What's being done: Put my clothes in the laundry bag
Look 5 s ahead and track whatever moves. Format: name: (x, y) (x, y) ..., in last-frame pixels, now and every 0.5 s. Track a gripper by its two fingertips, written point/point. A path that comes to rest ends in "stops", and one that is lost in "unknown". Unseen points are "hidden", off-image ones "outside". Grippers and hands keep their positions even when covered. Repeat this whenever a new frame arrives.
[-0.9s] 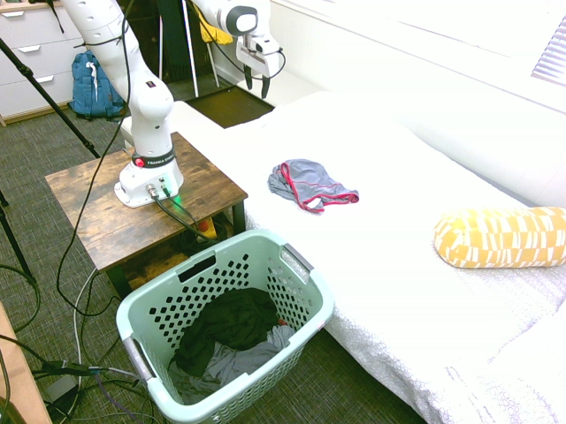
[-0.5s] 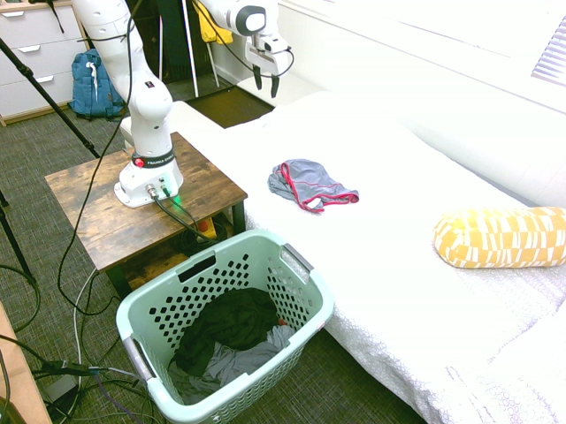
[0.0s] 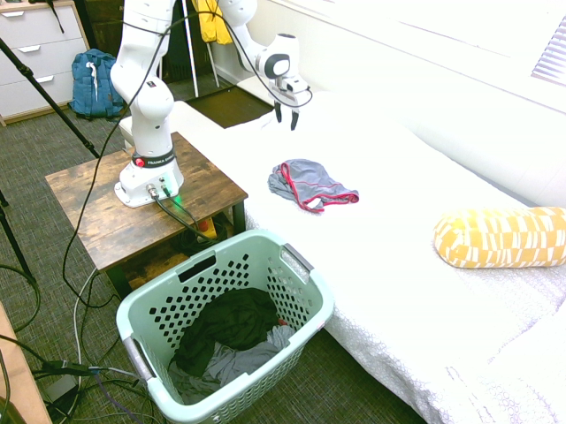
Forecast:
gray garment with red trim: (310, 185) (310, 185) (310, 185) (310, 185) (309, 185) (309, 185) (311, 175) (297, 164) (266, 197) (204, 321) (221, 326)
robot gripper: (279, 122)/(293, 130) (280, 151)/(293, 159) (279, 160)/(291, 168) (278, 167)/(288, 175) (279, 175)/(285, 180) (284, 170)/(287, 173) (296, 137)/(301, 139) (296, 90)/(301, 91) (265, 104)/(273, 107) (194, 240)/(202, 246) (207, 267)/(213, 271)

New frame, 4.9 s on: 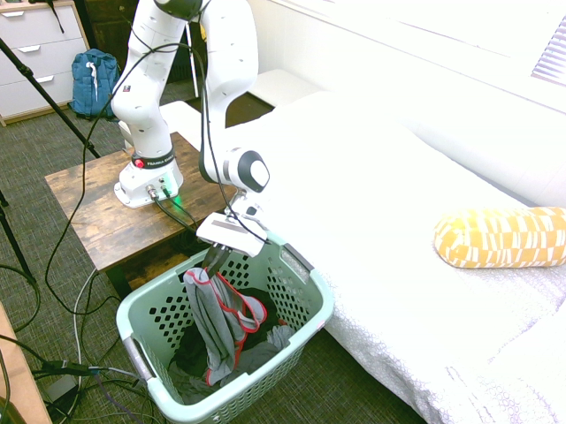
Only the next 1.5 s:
gray garment with red trim: (221, 323) (218, 345) (216, 358) (216, 358)
robot gripper: (203, 272)/(209, 276) (234, 232)/(245, 237) (259, 166)/(273, 173) (269, 98)/(285, 105)

